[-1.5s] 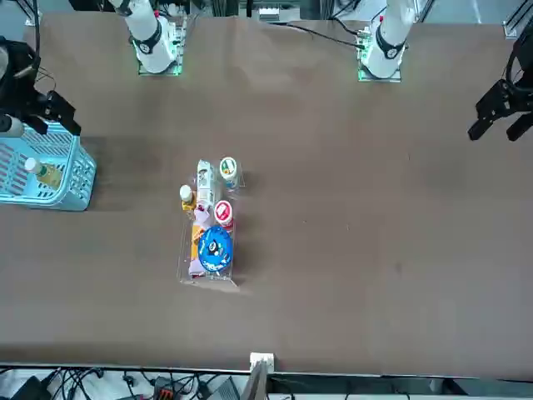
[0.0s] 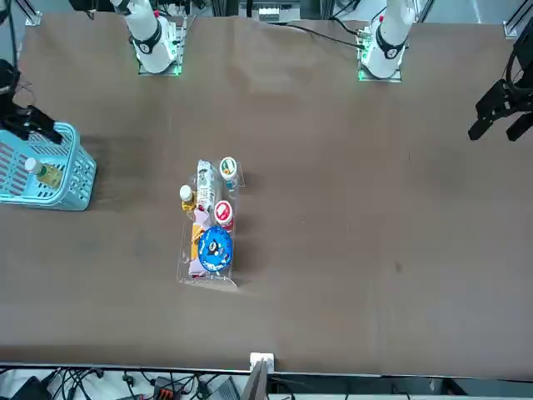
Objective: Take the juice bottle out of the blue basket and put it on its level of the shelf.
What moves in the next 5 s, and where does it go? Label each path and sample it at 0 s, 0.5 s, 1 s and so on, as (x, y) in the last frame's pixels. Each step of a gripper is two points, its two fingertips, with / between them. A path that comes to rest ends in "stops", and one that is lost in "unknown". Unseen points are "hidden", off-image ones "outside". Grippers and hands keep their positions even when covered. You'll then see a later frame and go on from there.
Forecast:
left gripper: (60, 141)/(26, 138) (41, 145)/(14, 142) (21, 149)/(3, 147) (23, 155)/(1, 152) (31, 161)/(3, 157) (38, 166)/(12, 161) (44, 171)/(19, 166) (45, 173)/(23, 168) (47, 173)/(26, 168) stops

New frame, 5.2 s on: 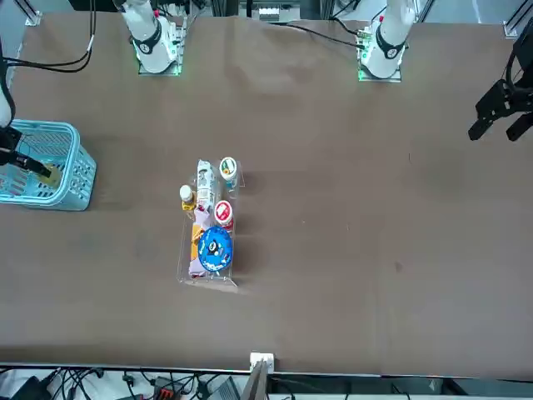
yellow juice bottle with white cap: (46, 173) (46, 173) (45, 174) (41, 173) (26, 164) (10, 153) (9, 154) (36, 172) (70, 188) (97, 204) (117, 218)
left gripper: (50, 174)/(31, 170) (49, 173)/(33, 171) (46, 173)/(32, 170) (39, 170)/(26, 167) (19, 158)/(9, 156) (4, 145)/(0, 145) (4, 143)/(0, 147) (31, 157)/(18, 171) (65, 172)/(53, 194) (91, 187)/(82, 211) (112, 201)/(105, 225)

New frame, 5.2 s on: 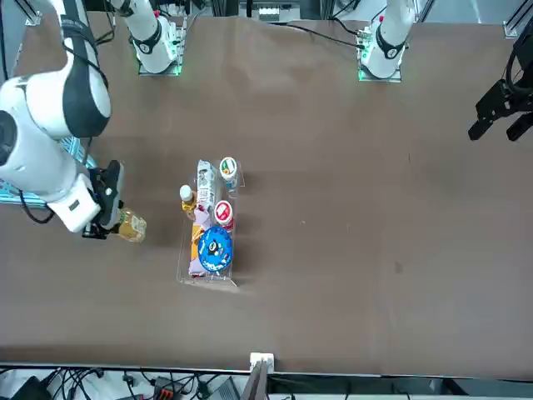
yellow juice bottle with white cap: (126, 223) (142, 232) (158, 235) (167, 237) (173, 240) (176, 242) (179, 241) stops
left gripper: (121, 206)/(114, 231) (137, 218)/(132, 239) (154, 224)/(149, 242) (165, 228)/(160, 244) (172, 230)/(167, 246) (176, 232)/(171, 247) (180, 231)/(175, 246) (182, 230)/(178, 246) (184, 230)/(179, 246) (185, 228)/(179, 248) (178, 225)/(171, 251)

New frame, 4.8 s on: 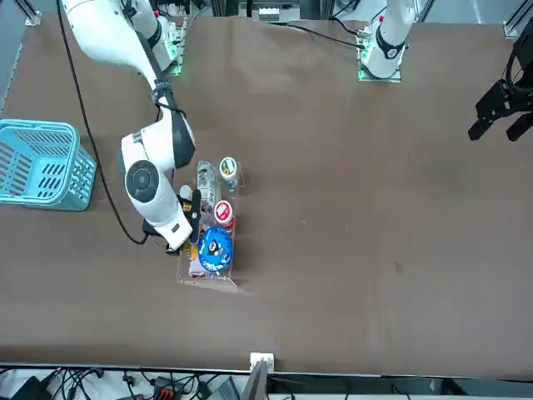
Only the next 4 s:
left gripper: (186, 227)/(179, 251) (171, 223)/(162, 251) (157, 219)/(146, 252) (135, 206)/(116, 237) (115, 190)/(86, 215) (107, 171)/(75, 185) (103, 153)/(71, 163) (99, 134)/(67, 141) (96, 120)/(64, 125)

